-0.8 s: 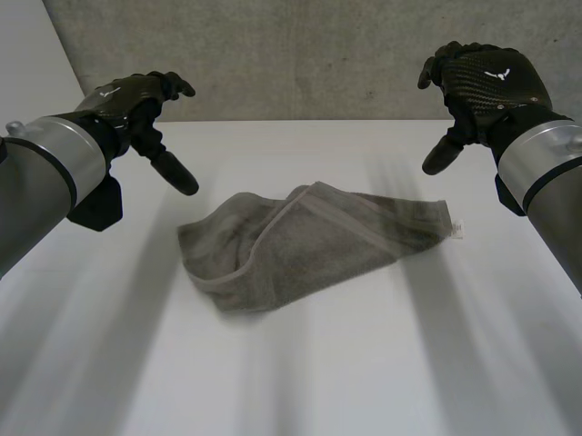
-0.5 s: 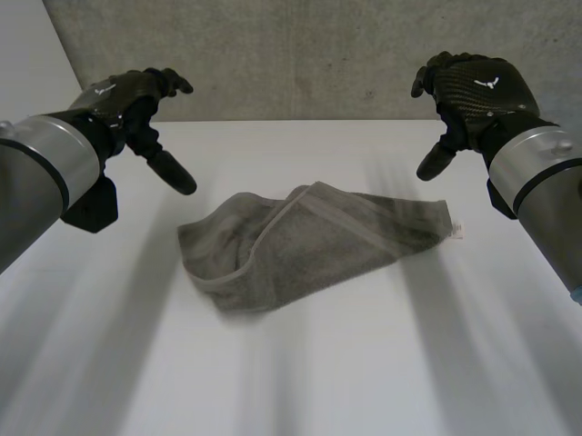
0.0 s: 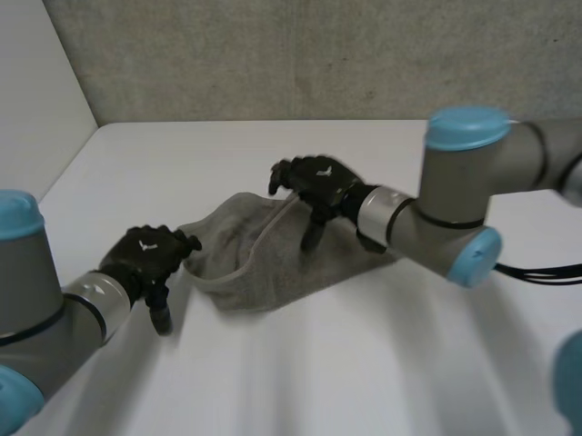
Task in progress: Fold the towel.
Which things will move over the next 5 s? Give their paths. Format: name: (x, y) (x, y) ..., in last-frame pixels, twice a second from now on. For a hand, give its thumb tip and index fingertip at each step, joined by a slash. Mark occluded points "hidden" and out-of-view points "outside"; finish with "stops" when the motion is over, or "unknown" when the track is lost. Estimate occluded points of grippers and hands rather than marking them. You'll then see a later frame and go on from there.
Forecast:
grey towel: (300, 243) (300, 245) (287, 248) (273, 251) (260, 254) (260, 254) (263, 252) (268, 248) (273, 243) stops
left robot hand: (165, 330)/(198, 247) (188, 305)/(213, 256) (171, 310)/(196, 255) (154, 315)/(180, 254) (136, 321)/(164, 253) (136, 322)/(162, 254) (140, 322)/(166, 256) (148, 321)/(173, 260) (155, 321)/(181, 263) (150, 328)/(176, 267) (136, 341)/(163, 270)
right robot hand: (306, 249)/(272, 191) (286, 253)/(265, 234) (303, 268)/(270, 234) (321, 282)/(276, 234) (338, 296)/(282, 233) (331, 282)/(276, 240) (353, 272)/(310, 241) (397, 263)/(369, 239) (440, 255)/(429, 236) (460, 252)/(456, 235) (463, 252)/(461, 235)

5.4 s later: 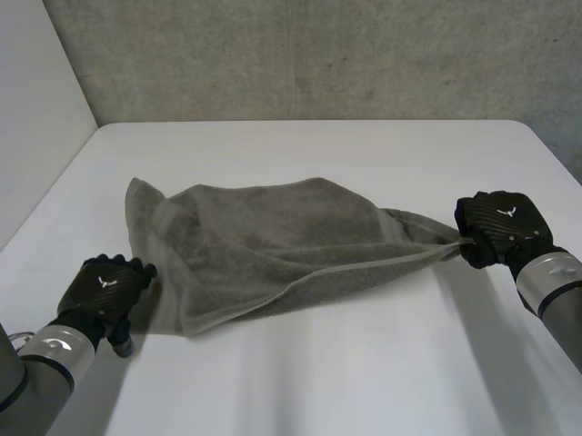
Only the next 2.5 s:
grey towel: (272, 251) (272, 252) (274, 255) (277, 254) (297, 238) (298, 148)
left robot hand: (125, 352)/(153, 273) (121, 335)/(146, 273) (129, 326)/(154, 274) (124, 304)/(146, 255) (73, 199)/(88, 159) outside
right robot hand: (467, 253)/(465, 235) (462, 262)/(459, 245) (460, 267)/(456, 249) (465, 255)/(461, 237) (513, 157)/(499, 135) outside

